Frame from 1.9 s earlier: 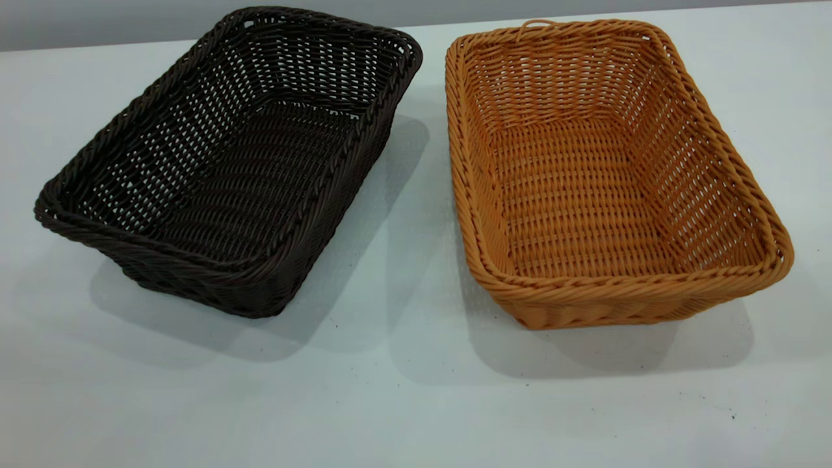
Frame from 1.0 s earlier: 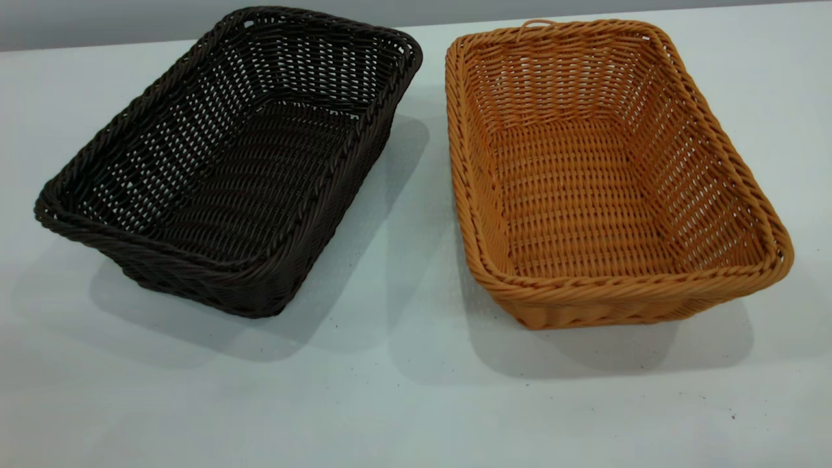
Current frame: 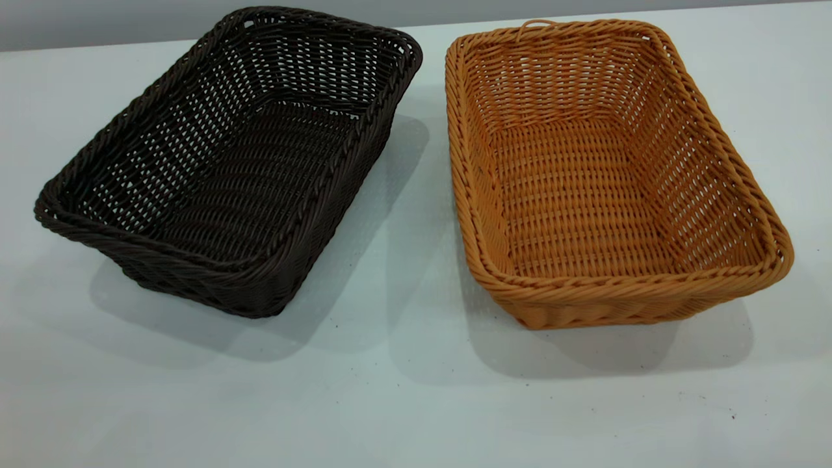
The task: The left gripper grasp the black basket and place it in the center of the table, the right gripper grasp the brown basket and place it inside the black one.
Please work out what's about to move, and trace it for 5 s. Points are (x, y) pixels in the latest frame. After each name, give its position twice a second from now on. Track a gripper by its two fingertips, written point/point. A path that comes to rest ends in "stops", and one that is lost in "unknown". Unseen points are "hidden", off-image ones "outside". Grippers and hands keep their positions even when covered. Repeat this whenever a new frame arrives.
right gripper: outside outside outside outside outside (689, 56)/(702, 162) (649, 125)/(667, 224) (601, 209)/(623, 298) (589, 225)/(608, 309) (574, 258)/(597, 342) (558, 267)/(584, 340)

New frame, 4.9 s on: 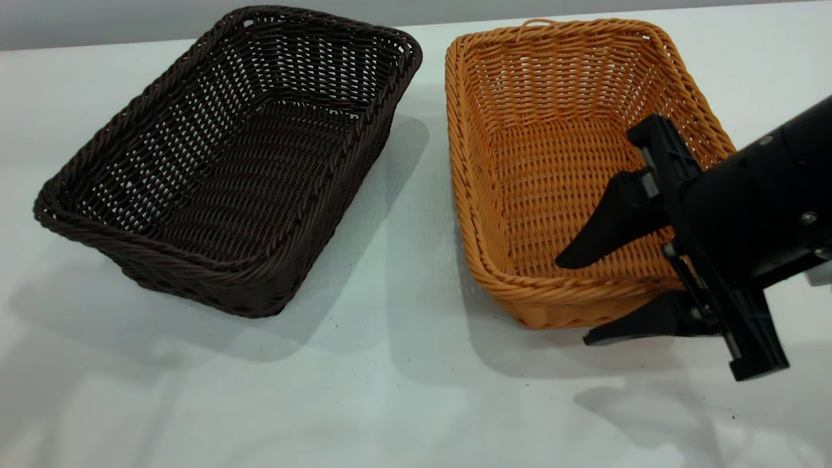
black wicker basket: (234, 162) (234, 162) (228, 162) (224, 161) (224, 161) (224, 161) (224, 161) (224, 161) (230, 157) (271, 158) (323, 193)
brown wicker basket: (603, 175) (604, 175) (615, 152) (631, 127) (684, 51) (715, 7) hidden hidden hidden hidden hidden
left gripper: outside outside outside outside outside outside (295, 92)/(255, 70) (327, 165)/(276, 139) (316, 188)/(287, 168) (324, 235)/(307, 214) (298, 283)/(301, 256)
right gripper: (556, 263)/(584, 341) (565, 278)/(585, 336) (604, 243)/(612, 289) (647, 193)/(641, 229) (729, 92)/(734, 130) (776, 35)/(788, 74) outside outside outside outside outside

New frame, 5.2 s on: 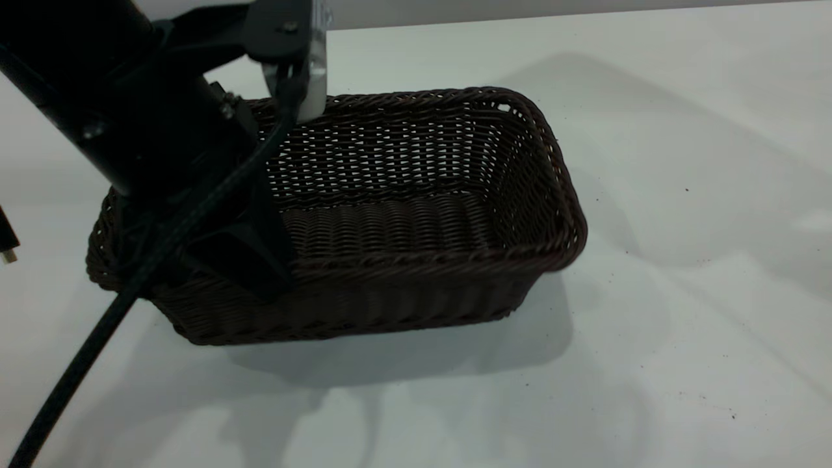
black wicker basket: (341, 216) (348, 231) (348, 237) (347, 250) stops
brown wicker basket: hidden hidden hidden hidden hidden (370, 23) (325, 32) (319, 80) (310, 131) (307, 151) (308, 159)
left gripper: (273, 298)/(289, 268) (270, 316)/(287, 283) (274, 316)/(289, 271) (281, 317)/(294, 247) outside outside outside outside outside outside outside
right gripper: outside outside outside outside outside (632, 32)/(676, 44) (586, 45)/(627, 54) (568, 100)/(606, 103) (551, 145)/(591, 146) (543, 166)/(584, 166) (541, 178)/(581, 177)

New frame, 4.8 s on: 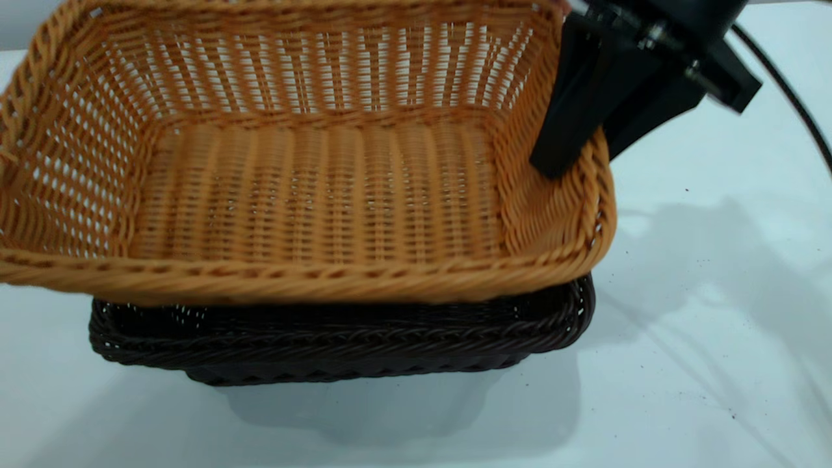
brown wicker basket: (307, 151) (309, 172) (305, 183) (313, 190) (327, 191) (328, 193) stops
right gripper: (542, 169)/(582, 169) (538, 191)/(579, 190) (532, 197)/(574, 197) (514, 169)/(576, 182) (510, 105)/(580, 132) outside outside outside outside outside outside

